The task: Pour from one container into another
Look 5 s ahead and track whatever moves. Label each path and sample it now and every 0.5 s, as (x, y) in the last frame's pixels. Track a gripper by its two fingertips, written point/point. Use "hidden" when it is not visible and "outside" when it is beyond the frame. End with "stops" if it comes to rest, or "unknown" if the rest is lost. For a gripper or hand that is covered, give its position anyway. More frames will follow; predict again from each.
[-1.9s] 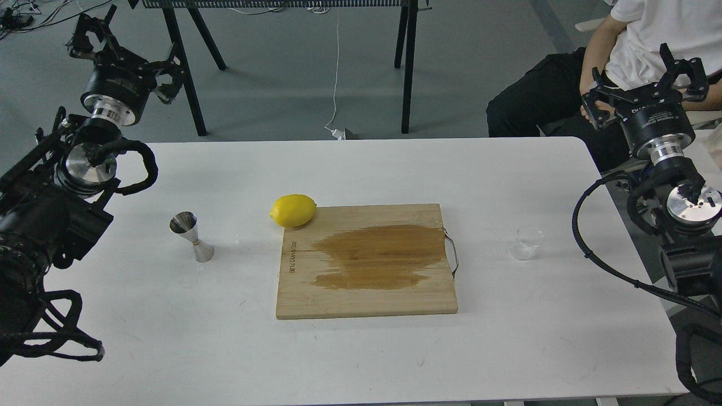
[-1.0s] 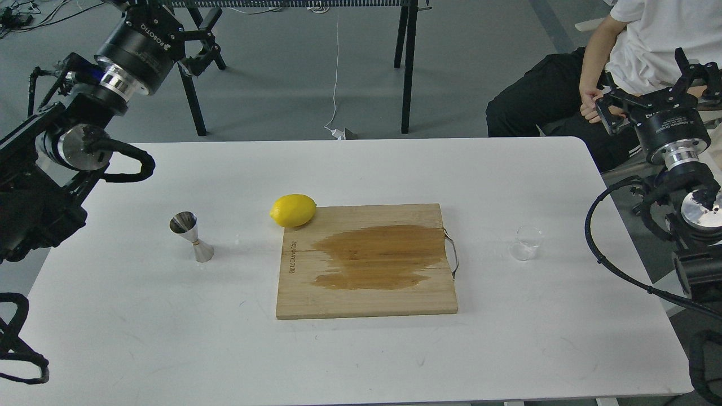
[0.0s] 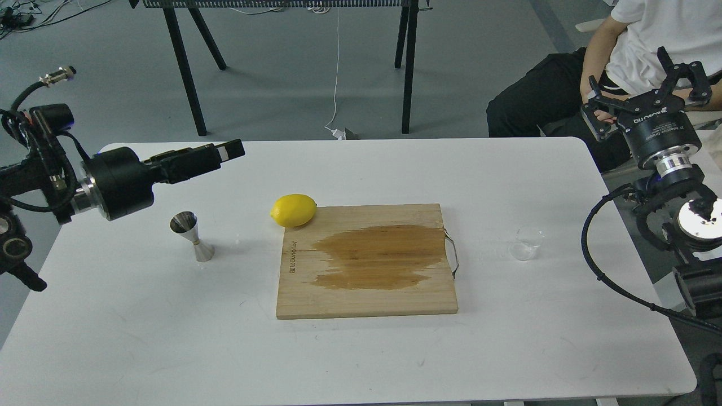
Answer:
steel jigger: (192, 237) (192, 237) (192, 237) (192, 237) (192, 237) (192, 234) (193, 231) (223, 191) (314, 180) (345, 203) (358, 218)
robot's left gripper: (239, 152)/(213, 153) (209, 257)/(177, 239) (195, 262)/(162, 251) (209, 254)/(180, 245) (206, 244)/(182, 237) (209, 235)/(195, 231) (204, 233)/(200, 232) (218, 173)/(214, 172) (331, 180)/(328, 177) (357, 216)/(354, 213) (377, 231)/(370, 225)
robot's right gripper: (662, 49)/(597, 74) (669, 49)/(604, 74) (665, 50)/(600, 75) (666, 43)/(600, 68) (666, 40)/(599, 66) (673, 38)/(605, 63) (675, 37)/(606, 62) (689, 39)/(620, 64) outside/(682, 82) outside/(692, 89) outside/(691, 89)

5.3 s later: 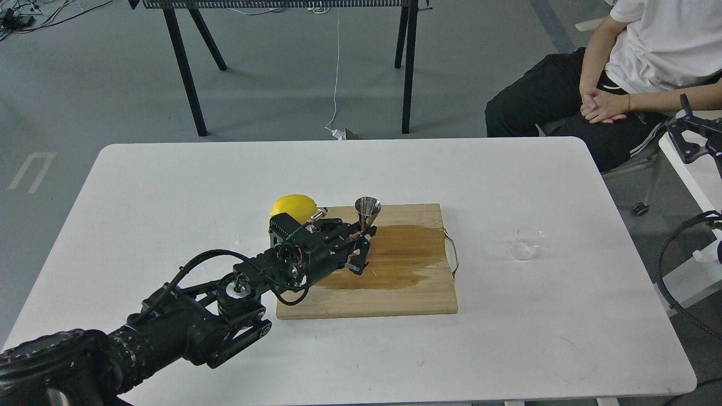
robot's left gripper: (376, 231)/(368, 225) (379, 235)/(363, 222) (379, 243)/(356, 223) (354, 255)/(330, 232) (286, 259)/(255, 227) (256, 182)/(226, 177) (155, 78)/(189, 119) (97, 85)/(152, 117) (92, 84)/(150, 115) (97, 92)/(154, 122) (91, 92)/(148, 123)
robot's right gripper: outside/(690, 91) outside/(688, 92) outside/(685, 93) outside/(679, 95) outside/(691, 103) outside/(669, 142) (669, 201)/(615, 219) (601, 231)/(553, 247) (590, 249)/(545, 255) (573, 247)/(530, 251) (546, 247)/(511, 252)

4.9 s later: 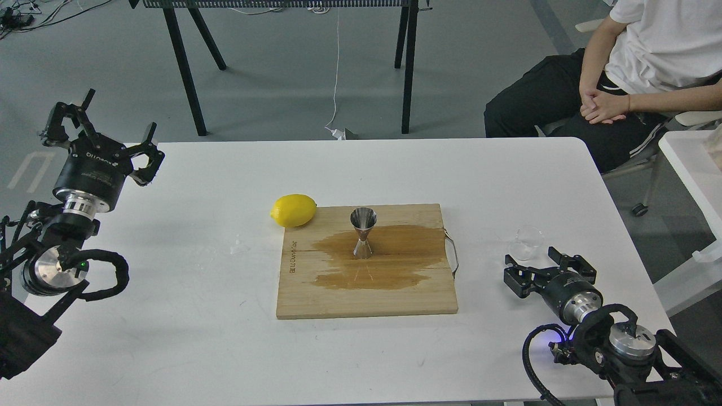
small clear glass beaker: (527, 242) (527, 242) (527, 242) (527, 242) (523, 238) (501, 216) (458, 190) (416, 187) (383, 187) (374, 194) (366, 196)
robot's left gripper: (92, 94)/(149, 125) (93, 91)/(150, 122) (93, 93)/(149, 124) (85, 92)/(141, 124) (86, 92)/(142, 124) (81, 90)/(138, 123) (77, 89)/(134, 121) (74, 89)/(131, 121) (71, 88)/(129, 120) (65, 85)/(124, 118) (59, 83)/(119, 117)
robot's right gripper: (550, 248)/(511, 254) (544, 240)/(510, 246) (540, 237)/(511, 242) (537, 234)/(513, 238) (531, 235)/(514, 238) (515, 199)/(500, 204) (448, 182)/(435, 195) (414, 162)/(403, 175) (383, 170)/(378, 185) (377, 175)/(374, 190) (364, 180)/(365, 194)

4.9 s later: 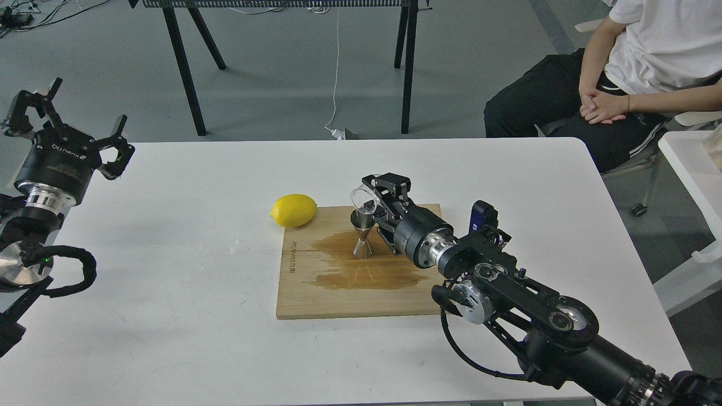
small clear glass beaker: (367, 197) (362, 192) (364, 192) (364, 191) (365, 188) (370, 191) (379, 185) (405, 175) (456, 173) (523, 201) (534, 225)
robot's right gripper: (365, 182)/(365, 195) (359, 176)/(361, 189) (361, 179)/(364, 190) (357, 179)/(362, 189) (357, 181)/(363, 190) (361, 188)/(369, 195) (365, 181)/(373, 187) (385, 162)/(387, 174) (462, 150)/(453, 163) (544, 191)/(531, 196) (538, 217)/(525, 220)

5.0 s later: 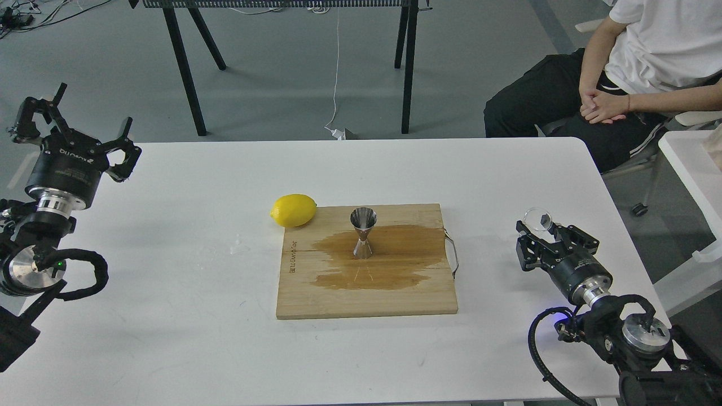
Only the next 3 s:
small clear glass beaker: (535, 224) (527, 238) stops
robot's right gripper: (539, 217)/(525, 220) (533, 230)/(517, 233) (531, 233)/(512, 236) (536, 232)/(508, 237) (542, 231)/(503, 239) (552, 196)/(509, 209) (604, 128)/(553, 148)

